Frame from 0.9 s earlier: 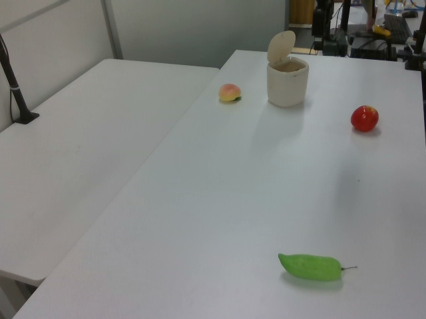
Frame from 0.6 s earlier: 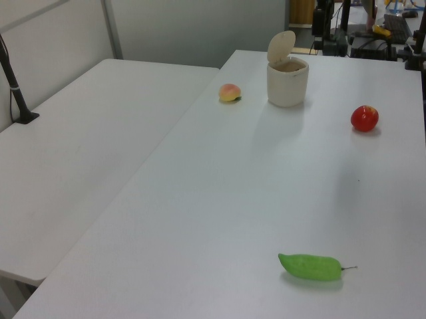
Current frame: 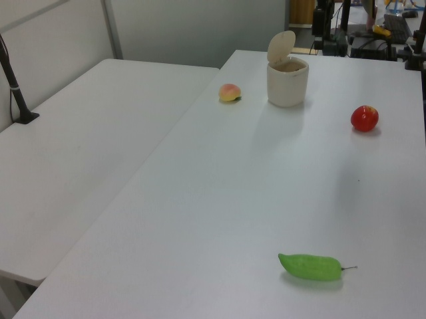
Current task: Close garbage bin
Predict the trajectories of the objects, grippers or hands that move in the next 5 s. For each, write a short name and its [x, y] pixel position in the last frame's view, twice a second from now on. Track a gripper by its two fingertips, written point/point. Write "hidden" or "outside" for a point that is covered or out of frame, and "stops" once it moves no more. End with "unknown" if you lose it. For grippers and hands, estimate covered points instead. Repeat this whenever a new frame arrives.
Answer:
cream garbage bin lid: [281, 48] [281, 48] [281, 48] [281, 48] [281, 48] [281, 48] [281, 48] [281, 48] [284, 52] [286, 59] [287, 63]
gripper: [326, 34]/[319, 48] [324, 41]/[320, 50] [322, 49]/[322, 49] [310, 43]/[310, 43] [299, 23]/[298, 23] [295, 16]/[295, 16] [287, 26]/[286, 26] [285, 30]/[284, 30] [288, 44]/[287, 44] [292, 57]/[292, 57] [295, 65]/[295, 65]

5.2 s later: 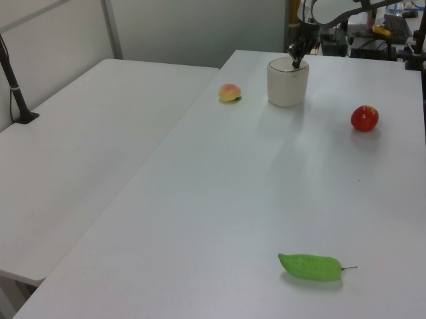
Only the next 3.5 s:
gripper: [296, 66]/[296, 66] [296, 67]/[296, 67] [296, 67]/[296, 67] [294, 61]/[294, 61] [289, 55]/[288, 56] [307, 57]/[307, 57] [323, 50]/[323, 51] [326, 40]/[322, 52]

